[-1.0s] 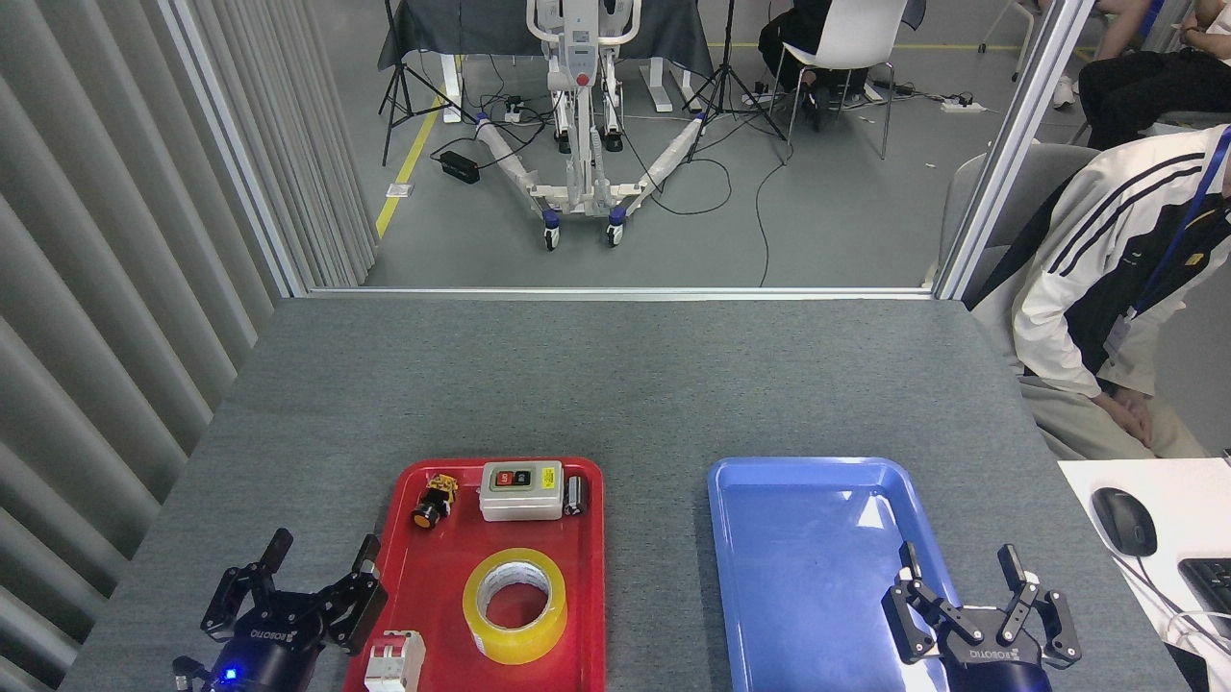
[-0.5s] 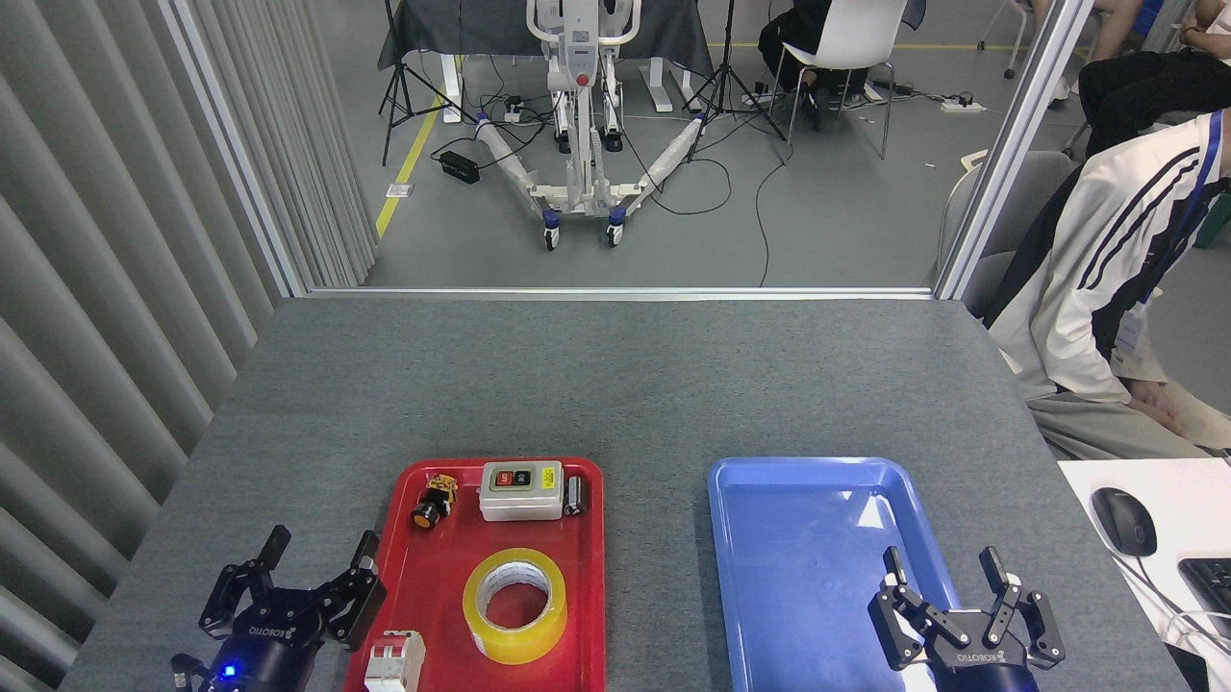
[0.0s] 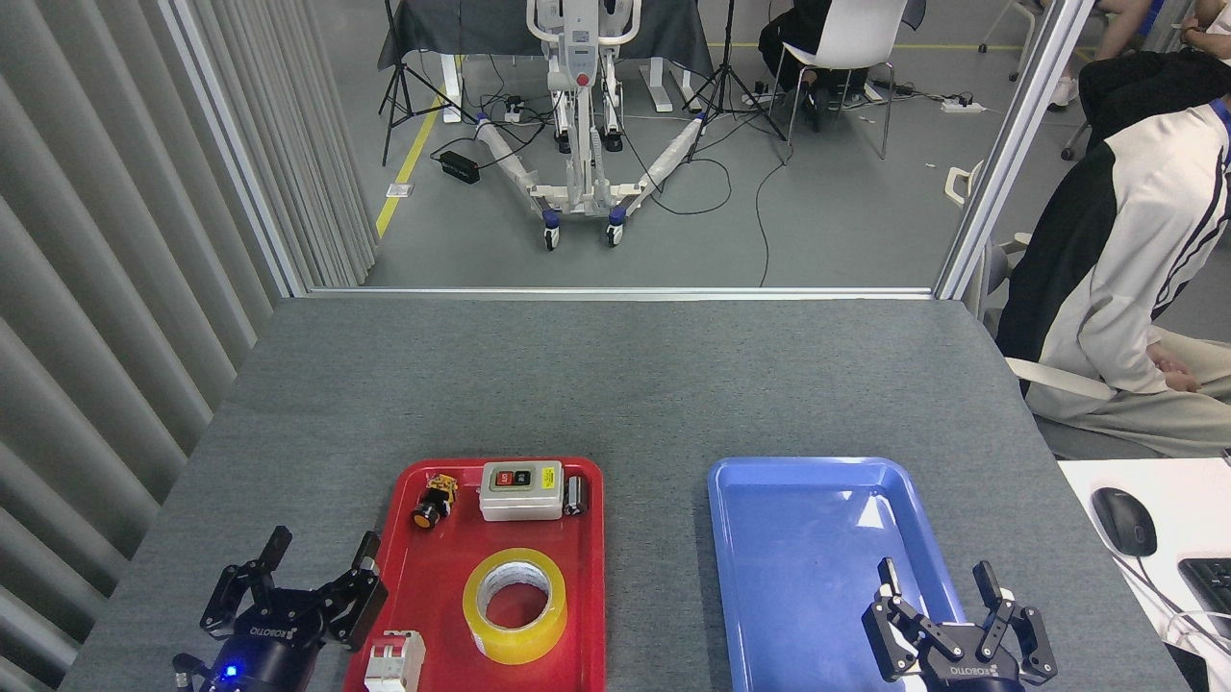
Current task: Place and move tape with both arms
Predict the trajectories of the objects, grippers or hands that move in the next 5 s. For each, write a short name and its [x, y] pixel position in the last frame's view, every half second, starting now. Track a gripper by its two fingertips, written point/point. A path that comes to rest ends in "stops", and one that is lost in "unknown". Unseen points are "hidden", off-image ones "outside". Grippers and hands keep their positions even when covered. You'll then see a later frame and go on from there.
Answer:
yellow tape roll: [516, 605] [516, 605] [516, 605] [516, 605] [516, 605] [516, 605] [574, 568] [668, 519] [718, 552] [750, 582] [785, 581]
robot's left gripper: [288, 525]/[369, 530] [290, 524]/[371, 530] [339, 504]/[413, 521] [414, 528]/[479, 555] [463, 548]/[517, 572] [494, 573]/[498, 574] [535, 553]/[535, 553] [638, 485]/[638, 485] [694, 516]/[694, 516] [724, 534]/[724, 534] [685, 494]/[720, 527]
robot's right gripper: [975, 562]/[887, 560] [977, 562]/[888, 560] [976, 561]/[888, 559] [976, 560]/[887, 559] [975, 561]/[886, 560] [974, 561]/[886, 560] [972, 563]/[883, 562] [946, 545]/[854, 562] [830, 568]/[762, 632] [723, 618]/[723, 618] [725, 621]/[725, 621]

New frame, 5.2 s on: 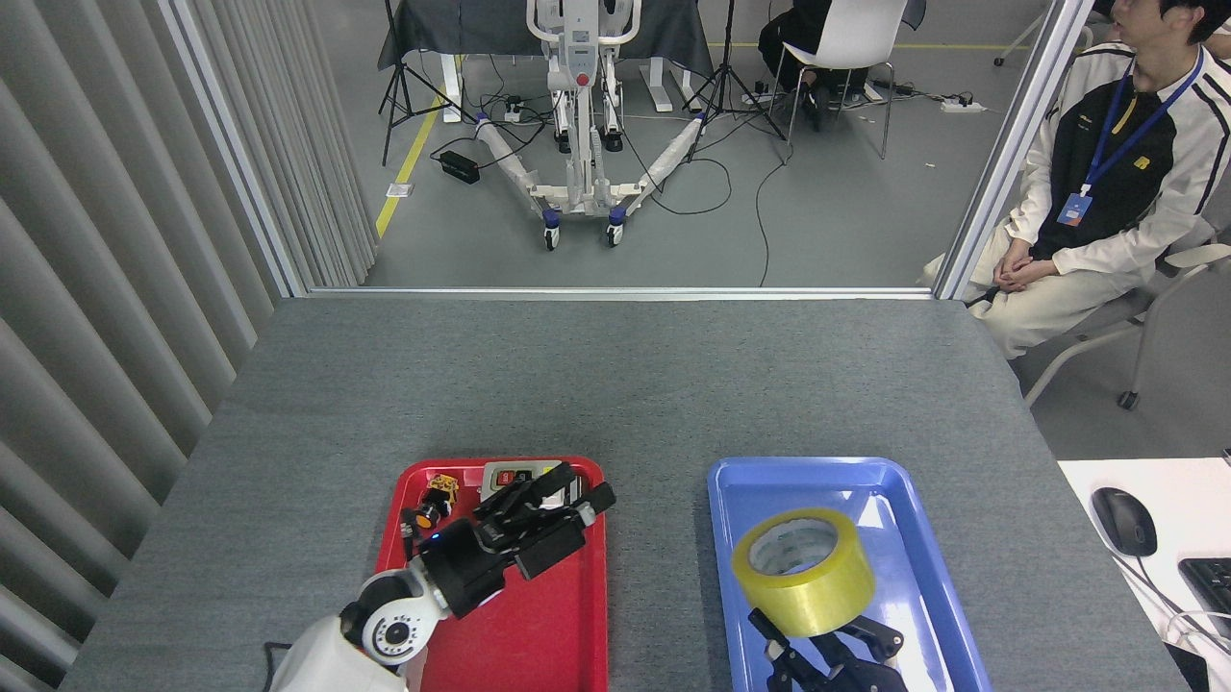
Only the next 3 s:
yellow tape roll: [802, 571] [921, 561] [920, 592] [885, 580] [869, 552] stops
robot's left gripper: [595, 469]/[629, 490] [337, 483]/[418, 493] [319, 510]/[404, 516] [315, 513]/[400, 519] [316, 516]/[400, 522] [317, 517]/[399, 520] [342, 532]/[419, 535]
robot's right gripper: [751, 605]/[751, 605] [871, 575]/[871, 575] [886, 600]/[886, 600] [901, 595]/[819, 590] [899, 591]/[816, 585] [951, 524]/[864, 516] [957, 549]/[867, 543]

